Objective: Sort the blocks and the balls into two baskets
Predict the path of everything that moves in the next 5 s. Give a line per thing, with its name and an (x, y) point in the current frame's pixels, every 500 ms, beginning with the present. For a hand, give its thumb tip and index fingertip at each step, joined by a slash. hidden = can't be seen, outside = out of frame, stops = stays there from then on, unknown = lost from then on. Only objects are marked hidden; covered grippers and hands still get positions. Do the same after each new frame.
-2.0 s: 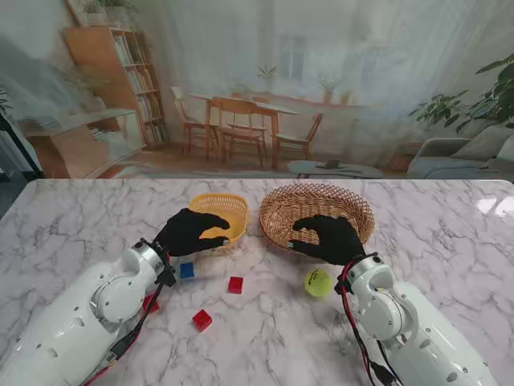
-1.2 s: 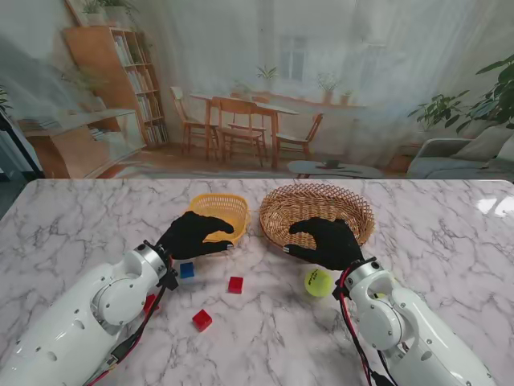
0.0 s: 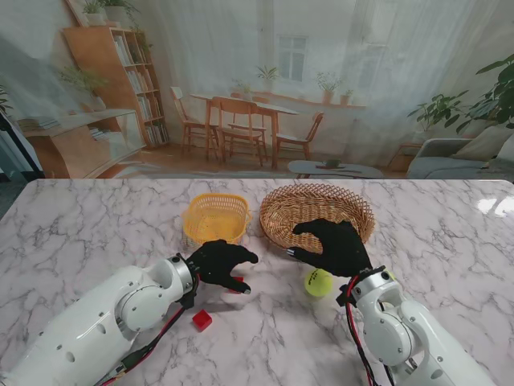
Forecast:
red block: (235, 285) (235, 285) (235, 284) (235, 284) (235, 281) (237, 269) (228, 238) (214, 214) (226, 226) stops
left black-gloved robot hand: (249, 292)/(257, 261) (249, 289)/(260, 259) (240, 291)/(252, 261) (235, 296)/(246, 270) (232, 291)/(244, 270) (233, 278)/(247, 259) (225, 247)/(238, 227) (213, 223)/(222, 203) (210, 223)/(217, 198) (209, 229)/(216, 201) (199, 251)/(206, 224)

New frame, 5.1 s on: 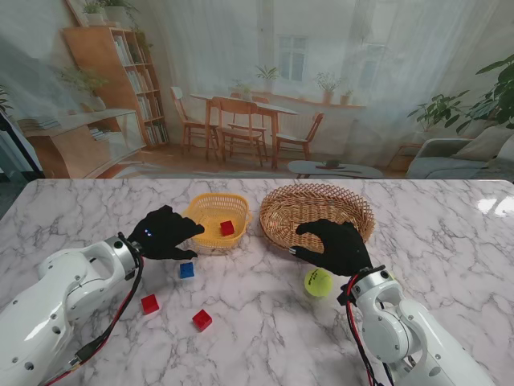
blue block: (187, 270) (187, 270) (187, 270) (187, 270) (187, 268) (185, 268) (190, 249) (202, 219) (206, 212) (210, 216) (210, 235)
left black-gloved robot hand: (196, 257)/(203, 230) (184, 275)/(190, 250) (187, 281)/(192, 257) (187, 283)/(194, 258) (186, 276)/(195, 255) (180, 277)/(193, 256) (186, 257)/(198, 237) (198, 228)/(209, 207) (204, 220)/(213, 200) stops

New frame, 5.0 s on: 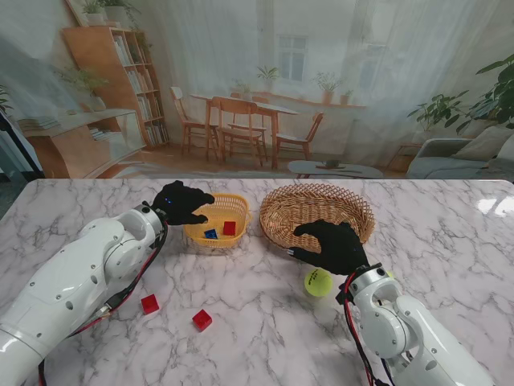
red block: (202, 320) (202, 320) (202, 320) (202, 320) (202, 320) (203, 320) (203, 319) (204, 313) (206, 282) (207, 250) (210, 227)
left black-gloved robot hand: (206, 220)/(214, 200) (212, 239)/(222, 218) (207, 271)/(222, 246) (198, 309)/(219, 277) (193, 326)/(220, 291) (191, 334)/(219, 300) (194, 329)/(217, 305) (197, 321)/(215, 304) (199, 289)/(216, 272) (201, 258)/(216, 240) (205, 235)/(217, 217)

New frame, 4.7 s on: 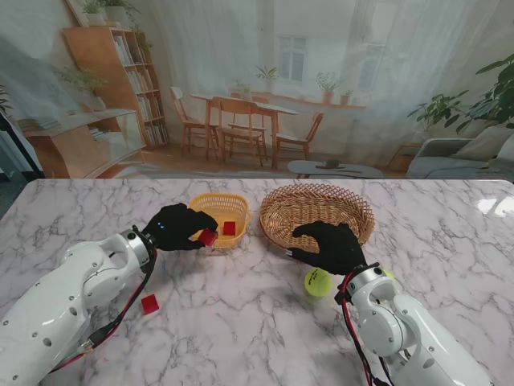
red block: (208, 237) (211, 219) (219, 220) (216, 222) stops
left black-gloved robot hand: (202, 245)/(216, 227) (208, 228)/(218, 209) (213, 220)/(221, 202) (204, 222)/(211, 202) (195, 225)/(201, 203) (170, 249)/(176, 224) (143, 277)/(150, 248) (146, 302)/(150, 265) (150, 317)/(151, 278) (152, 319)/(153, 284) (153, 316)/(157, 285)

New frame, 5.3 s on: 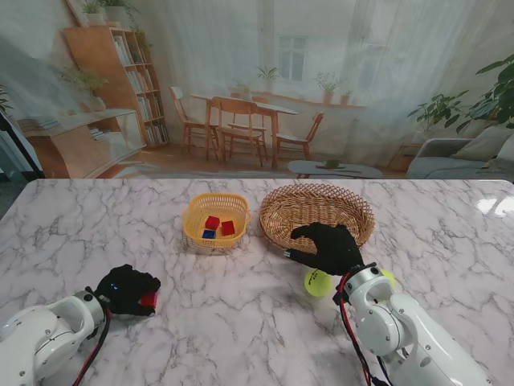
red block: (149, 300) (149, 298) (146, 275) (150, 242) (179, 217) (206, 214) (220, 229) (227, 234) stops
left black-gloved robot hand: (153, 313)/(159, 285) (152, 309)/(161, 285) (149, 285)/(158, 261) (152, 253)/(162, 230) (181, 228)/(190, 205) (208, 222)/(216, 199) (221, 224)/(226, 201) (218, 220)/(222, 193) (223, 216)/(224, 193) (232, 236)/(233, 216) (226, 236)/(226, 214)
right black-gloved robot hand: (284, 253)/(291, 236) (284, 253)/(291, 236) (286, 253)/(292, 236) (286, 253)/(292, 236) (287, 253)/(293, 236) (288, 253)/(294, 236) (288, 253)/(294, 236) (289, 253)/(296, 235) (291, 252)/(298, 234) (297, 253)/(305, 234) (337, 260)/(346, 237)

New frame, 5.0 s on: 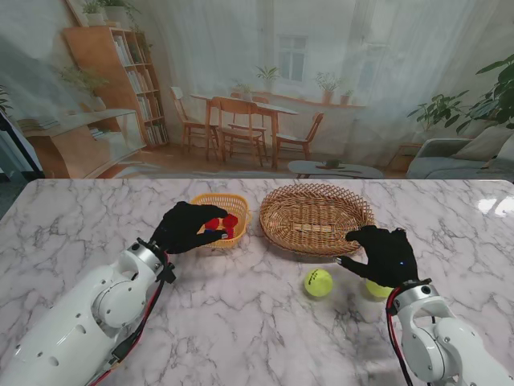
yellow tennis ball: (381, 284) (381, 284) (381, 283) (380, 281) (381, 276) (381, 261) (362, 233) (348, 216) (341, 209) (330, 216) (314, 228)
right black-gloved robot hand: (337, 260)/(346, 237) (359, 267)/(370, 245) (356, 279)/(368, 256) (355, 287)/(367, 263) (360, 282)/(367, 262) (359, 265)/(364, 246) (342, 241)/(346, 221) (329, 225)/(332, 206) (324, 218)/(325, 201) (320, 218)/(322, 201) (316, 218)/(320, 199)

